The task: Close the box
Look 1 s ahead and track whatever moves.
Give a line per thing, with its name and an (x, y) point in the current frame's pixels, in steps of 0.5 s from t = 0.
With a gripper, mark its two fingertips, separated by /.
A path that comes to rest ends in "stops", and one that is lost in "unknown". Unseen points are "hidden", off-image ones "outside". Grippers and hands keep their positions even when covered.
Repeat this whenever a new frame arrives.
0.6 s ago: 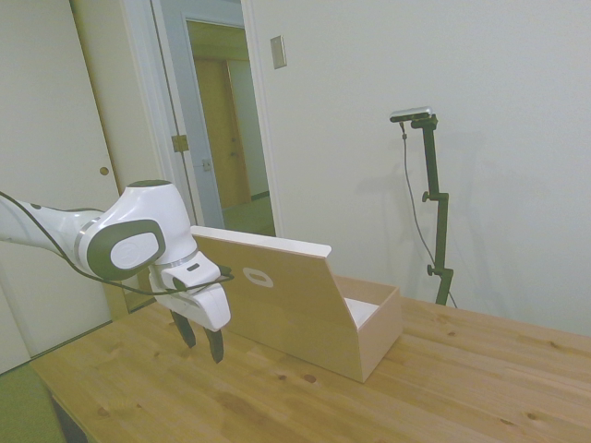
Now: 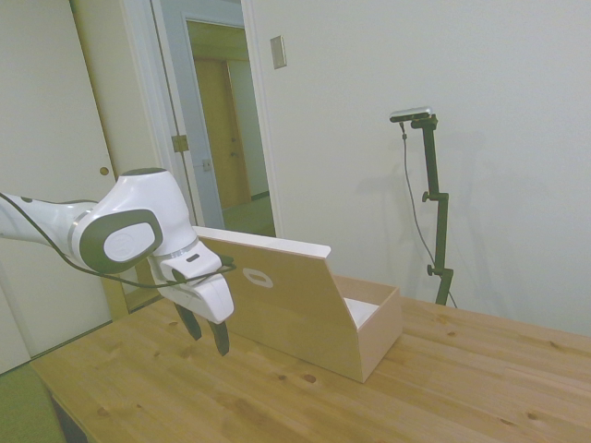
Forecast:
gripper: (222, 350)/(197, 336) (250, 304)/(225, 290) (326, 272)/(299, 260)

